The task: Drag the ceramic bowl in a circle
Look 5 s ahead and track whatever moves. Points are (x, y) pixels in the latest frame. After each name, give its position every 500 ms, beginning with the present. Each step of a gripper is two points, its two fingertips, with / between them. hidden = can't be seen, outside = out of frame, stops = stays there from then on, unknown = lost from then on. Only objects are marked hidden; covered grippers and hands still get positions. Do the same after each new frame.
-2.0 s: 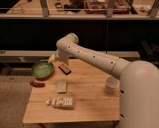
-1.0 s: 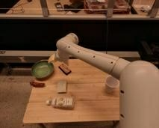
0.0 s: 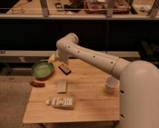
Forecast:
green ceramic bowl: (42, 70) (42, 70) (42, 70) (42, 70) (42, 70) (42, 70) (42, 70) (46, 70) (54, 72) (54, 78) (48, 80)
dark red sausage: (38, 84) (38, 84) (38, 84) (38, 84) (38, 84) (38, 84) (38, 84) (38, 84) (38, 84) (36, 85) (32, 87)
black eraser with label: (65, 69) (65, 69) (65, 69) (65, 69) (65, 69) (65, 69) (65, 69) (65, 69) (67, 72) (70, 76) (71, 76)
beige sponge: (62, 87) (62, 87) (62, 87) (62, 87) (62, 87) (62, 87) (62, 87) (62, 87) (63, 89) (64, 92) (65, 92)
robot's right gripper: (65, 64)/(49, 63) (65, 64)/(49, 63) (64, 63)/(47, 61) (58, 61)/(42, 59) (57, 64)/(42, 63) (57, 69)/(44, 68) (54, 72)/(49, 71) (56, 69)/(54, 69) (63, 72)/(63, 72) (64, 78)/(63, 78) (55, 78)/(54, 78)

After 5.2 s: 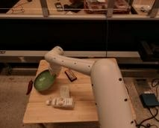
green ceramic bowl: (45, 81) (54, 75) (62, 74) (61, 81) (49, 85) (43, 78) (50, 71) (59, 72) (56, 85) (47, 85) (42, 83)
dark red sausage: (30, 87) (27, 110) (25, 124) stops
black eraser with label: (71, 76) (71, 76) (73, 76) (75, 76) stops
beige sponge: (65, 92) (65, 92) (65, 93) (65, 97) (65, 102) stops
white labelled bottle: (61, 103) (61, 103) (61, 104) (60, 108) (59, 114) stops
robot's right gripper: (55, 76)/(54, 76) (63, 70)/(62, 70) (72, 72)/(72, 72) (73, 78)/(72, 78) (59, 82)/(59, 82) (50, 71)/(49, 71) (60, 68)/(59, 68) (70, 70)/(69, 70) (67, 83)/(66, 83) (55, 82)/(54, 82) (53, 80)/(52, 80)

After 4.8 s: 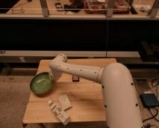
green ceramic bowl: (42, 84) (42, 83) (42, 81) (43, 81) (53, 81) (62, 82) (59, 86) (49, 92) (49, 89) (55, 84) (61, 79)
beige sponge: (65, 103) (65, 103) (65, 103) (65, 103) (65, 103) (65, 103) (65, 106) (64, 112) stops
robot's right gripper: (53, 80)/(52, 80) (53, 80)/(52, 80) (51, 80)/(50, 80) (53, 77)/(52, 77) (62, 75)/(61, 75) (75, 76)/(74, 76) (72, 88)/(71, 88) (60, 90)/(59, 90) (52, 81)/(51, 82) (59, 75)/(58, 75) (71, 75)/(70, 75)

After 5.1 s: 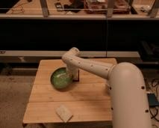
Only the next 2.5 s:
green ceramic bowl: (62, 78) (55, 89) (49, 101) (37, 98) (37, 88) (42, 83)
beige sponge: (64, 113) (63, 115) (62, 117) stops
robot's right gripper: (72, 77)/(71, 77) (73, 88)/(72, 89) (61, 95)/(60, 95) (46, 92)/(45, 92) (48, 82)/(47, 82) (55, 78)/(54, 79)

